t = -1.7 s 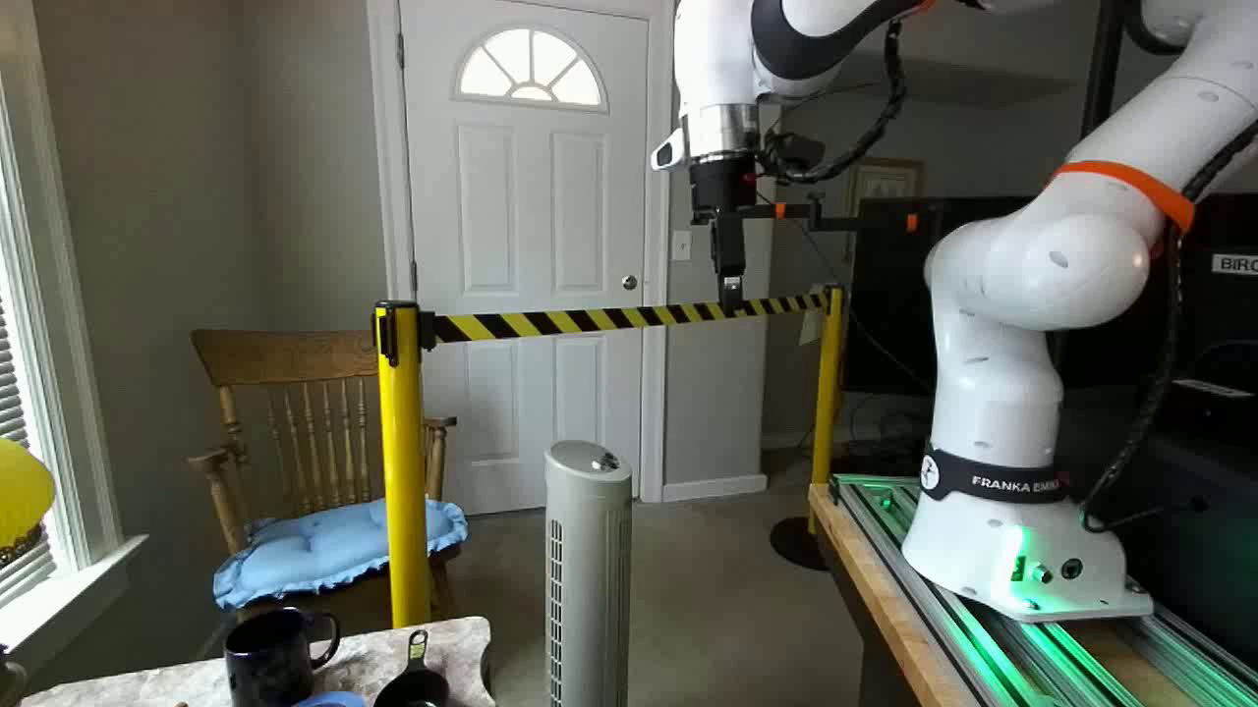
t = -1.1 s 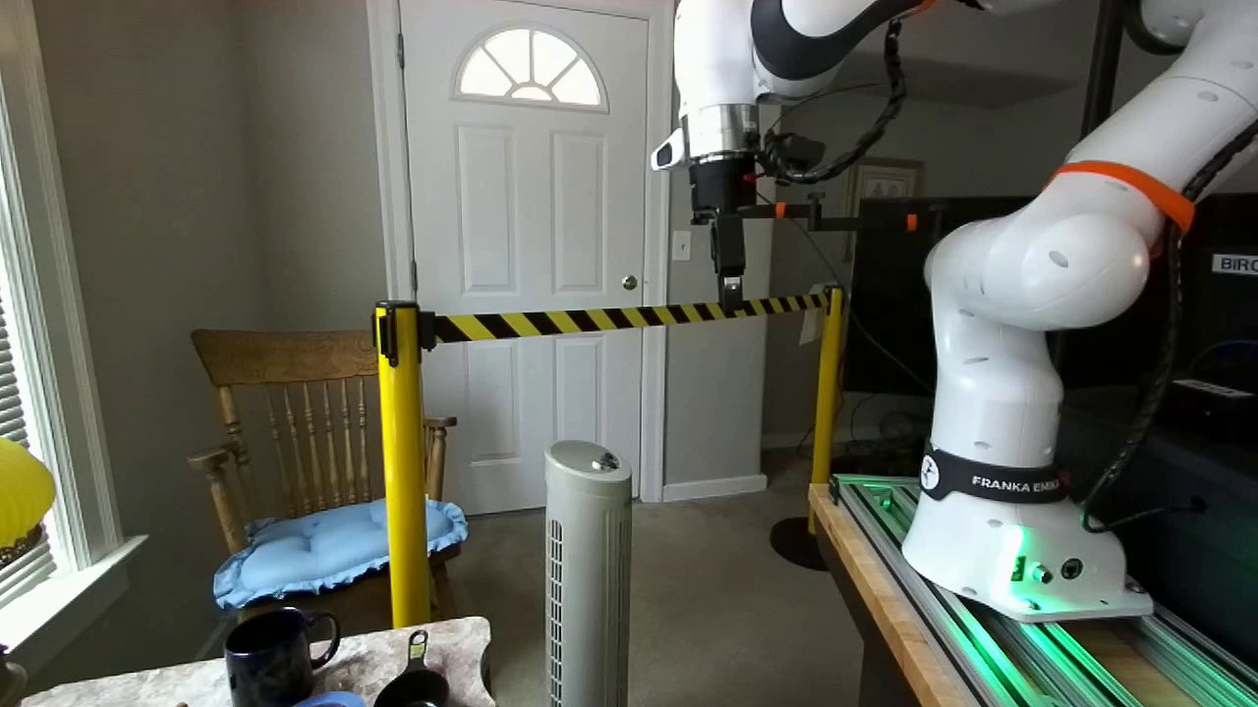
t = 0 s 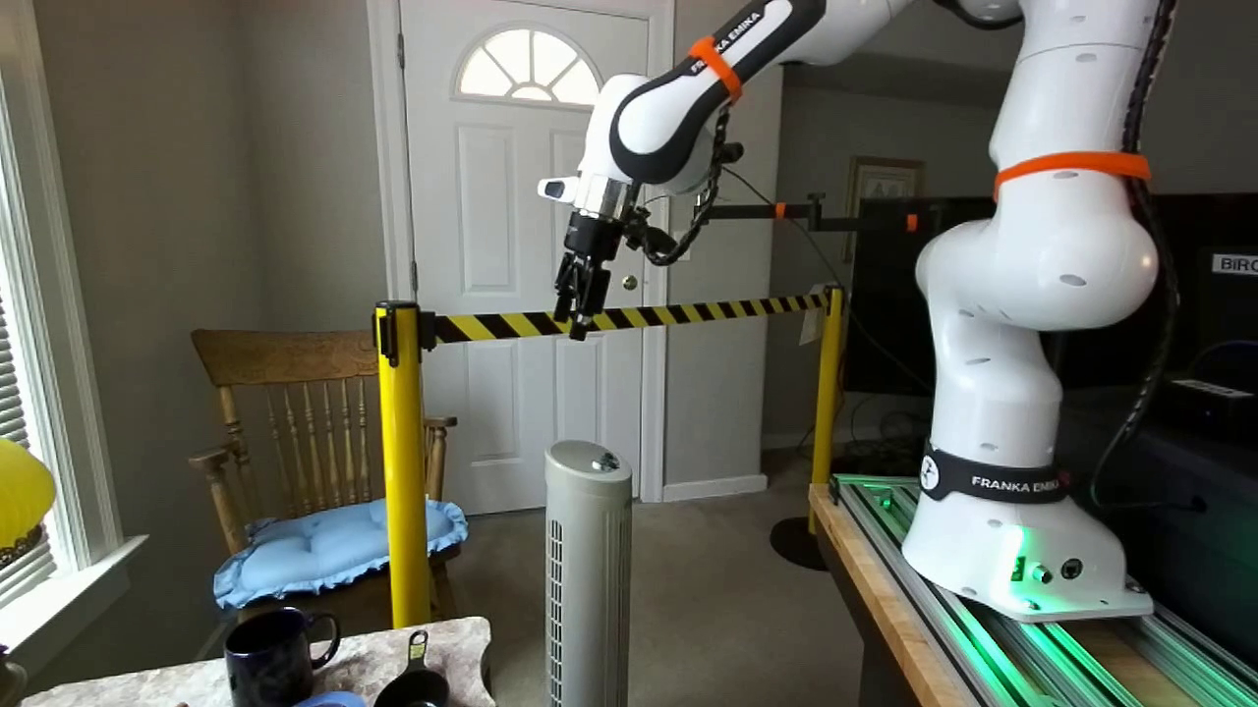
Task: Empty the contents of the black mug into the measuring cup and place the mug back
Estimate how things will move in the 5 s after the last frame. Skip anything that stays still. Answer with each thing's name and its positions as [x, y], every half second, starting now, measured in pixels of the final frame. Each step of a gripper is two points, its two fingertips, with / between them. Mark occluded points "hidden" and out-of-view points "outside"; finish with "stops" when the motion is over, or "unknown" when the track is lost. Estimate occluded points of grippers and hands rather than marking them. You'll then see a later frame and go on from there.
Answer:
gripper: [561, 322]/[578, 339] [468, 368]/[501, 389] [438, 391]/[475, 414] [431, 398]/[469, 420] [394, 456]/[440, 478] [352, 511]/[398, 535] [342, 538]/[383, 566] [339, 544]/[379, 572] [325, 571]/[367, 600] [308, 593]/[343, 619] [304, 610]/[335, 633]

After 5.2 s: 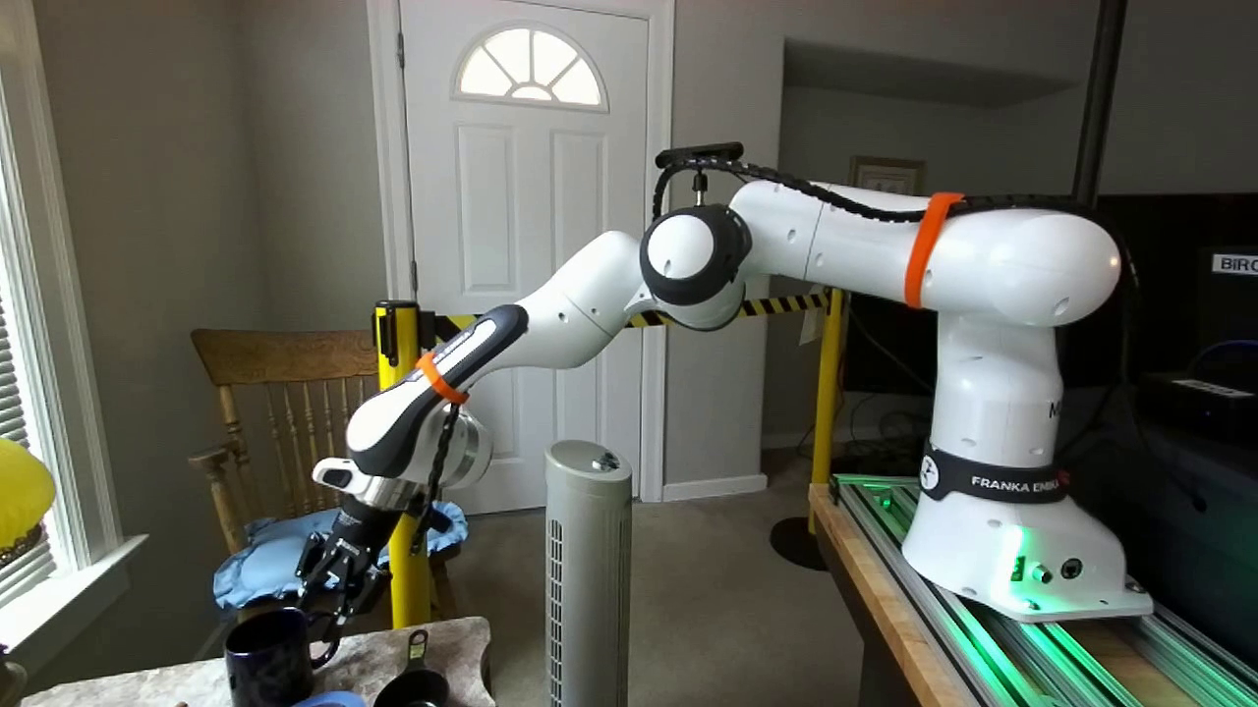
black mug: [273, 658] [263, 661] [255, 664] [249, 660] [244, 648] [266, 639] [288, 630] [331, 612] [386, 586] [427, 553] [430, 557]
gripper: [303, 617]/[333, 638] [293, 625]/[317, 642] [293, 630]/[302, 637] [290, 627]/[299, 634] [278, 606]/[287, 613] [304, 601]/[314, 607] [329, 594]/[339, 601] [358, 578]/[363, 587] [424, 555]/[428, 564] [454, 519]/[460, 527] [460, 527]/[466, 535]

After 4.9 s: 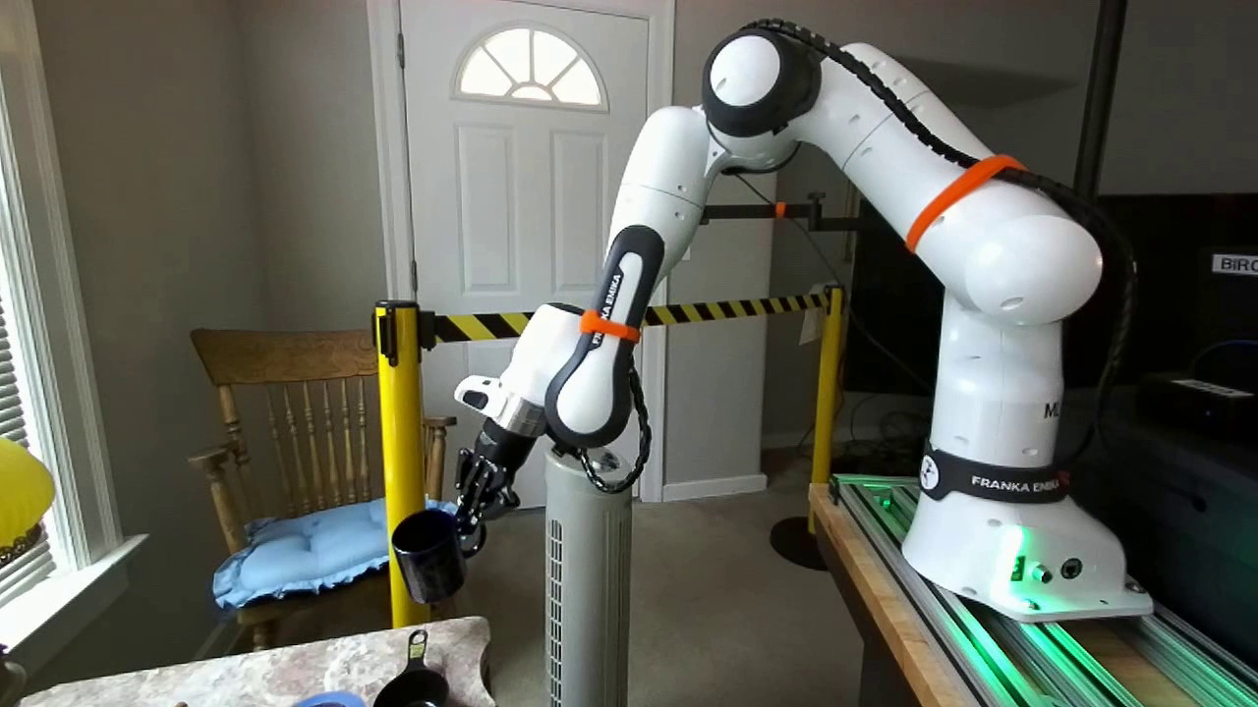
black mug: [430, 556] [425, 566] [427, 585] [441, 588] [449, 583] [453, 577] [449, 579] [445, 584] [447, 585] [454, 580] [478, 556]
gripper: [459, 525]/[465, 533] [449, 533]/[457, 540] [442, 542]/[454, 548] [454, 548]/[468, 552] [452, 532]/[466, 533] [449, 529]/[464, 529] [445, 527]/[459, 525] [439, 537]/[454, 536] [440, 537]/[455, 535] [443, 539]/[458, 536] [461, 512]/[475, 509]

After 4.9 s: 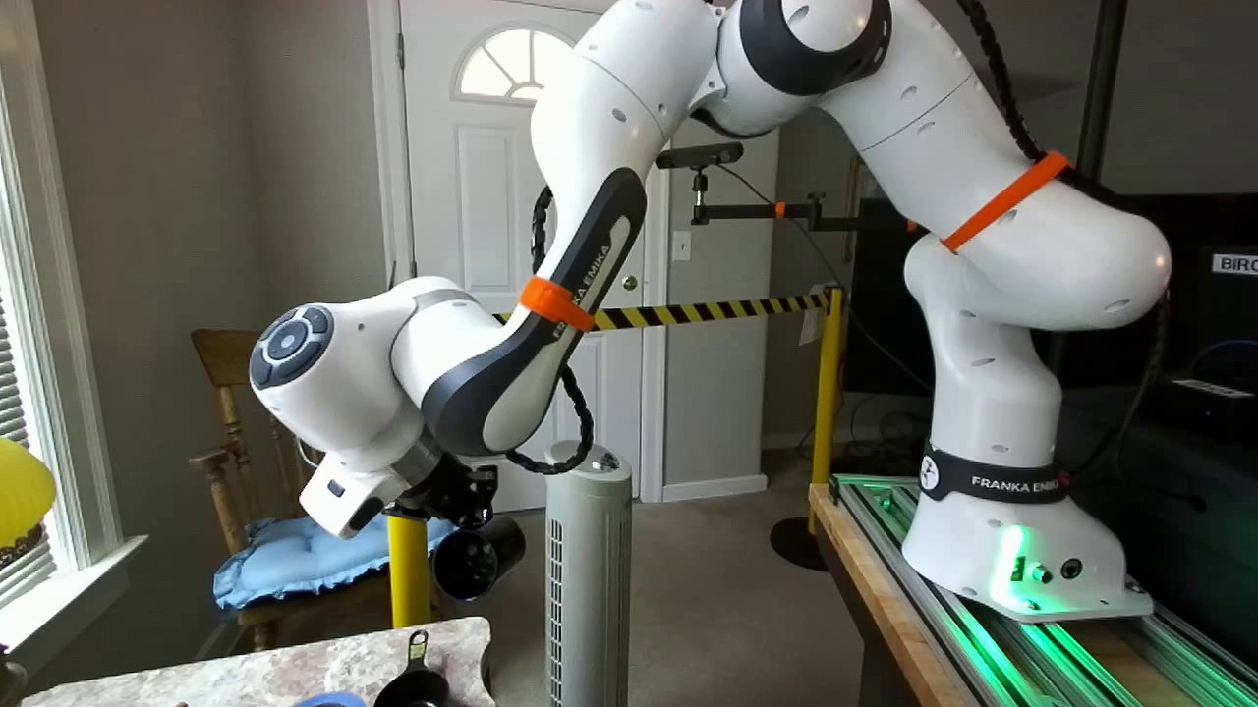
black mug: [478, 558] [481, 546] [468, 553] [449, 560] [436, 565] [433, 574] [431, 579] hidden hidden [450, 546] [453, 539]
gripper: [460, 516]/[474, 513] [461, 502]/[475, 498] [448, 515]/[461, 511] [422, 520]/[436, 516] [420, 522]/[434, 518] [427, 524]/[441, 520] [425, 521]/[439, 517] stops

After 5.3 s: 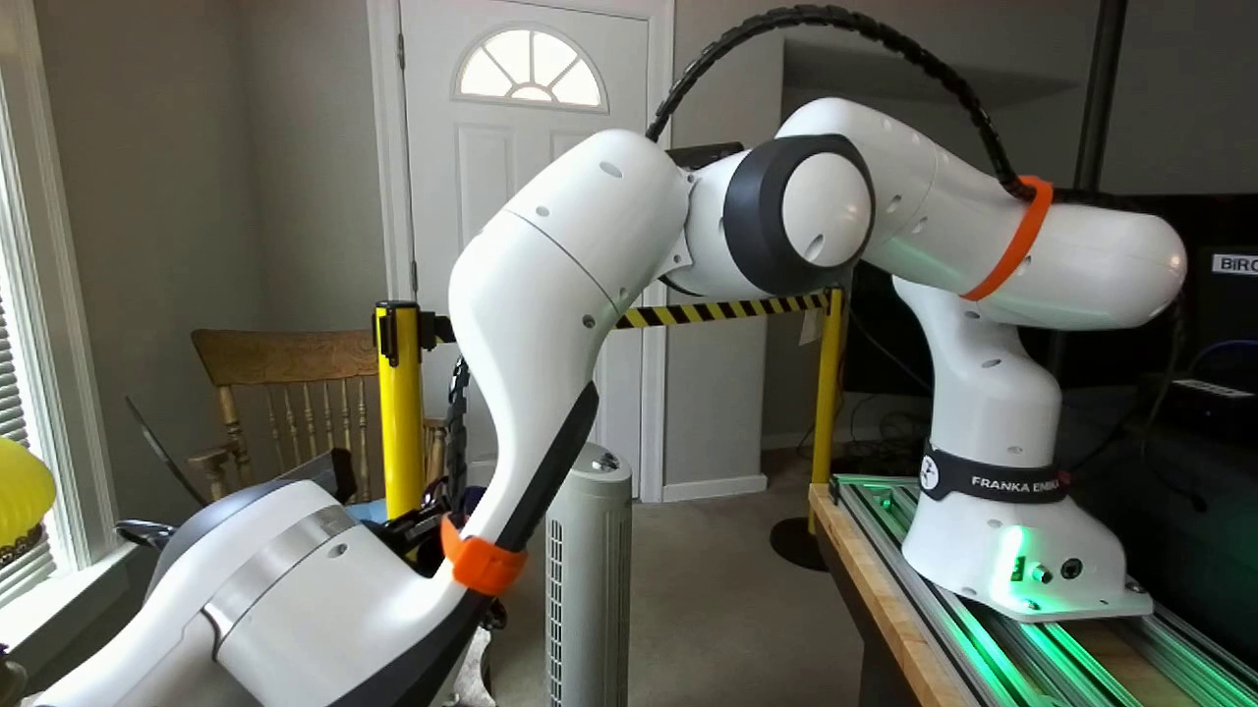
black mug: [454, 536] [456, 534] [457, 534] [460, 536] [462, 531] [457, 529] [452, 527] [445, 519] [437, 508] [429, 532] [422, 569]
gripper: [429, 507]/[441, 501] [427, 504]/[440, 498] [428, 505]/[441, 499] [435, 509]/[447, 503] [432, 501]/[444, 496] [421, 501]/[434, 496] [419, 503]/[432, 499] [419, 486]/[431, 482] [413, 479]/[425, 476] [403, 501]/[416, 497] [407, 532]/[420, 531]

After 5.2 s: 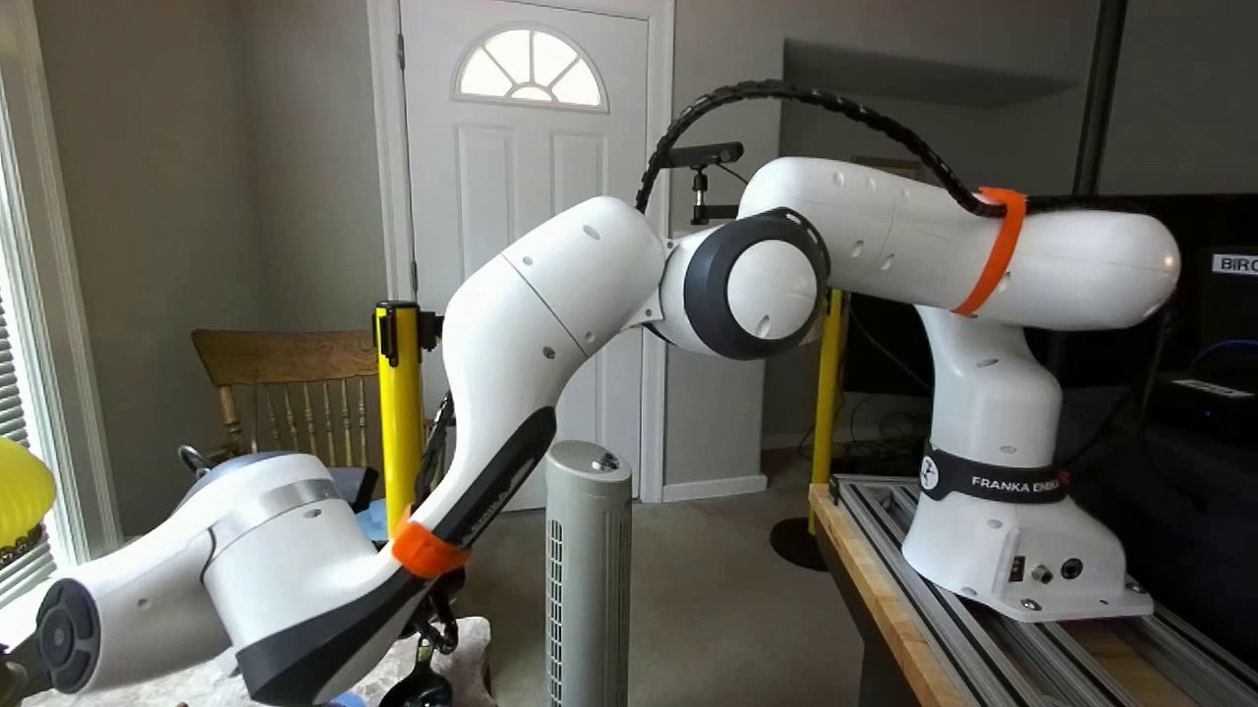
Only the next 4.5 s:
black mug: [419, 583] [360, 598] [330, 616] [335, 619] [342, 615] [346, 609] [349, 607] [345, 608] [322, 616] [311, 630]
gripper: [406, 542]/[419, 542] [380, 547]/[392, 552] [361, 567]/[370, 576] [378, 576]/[385, 586] [383, 578]/[388, 590] [389, 582]/[393, 593] [394, 581]/[397, 592] [390, 571]/[392, 581] [362, 577]/[364, 587] [355, 596]/[358, 606]

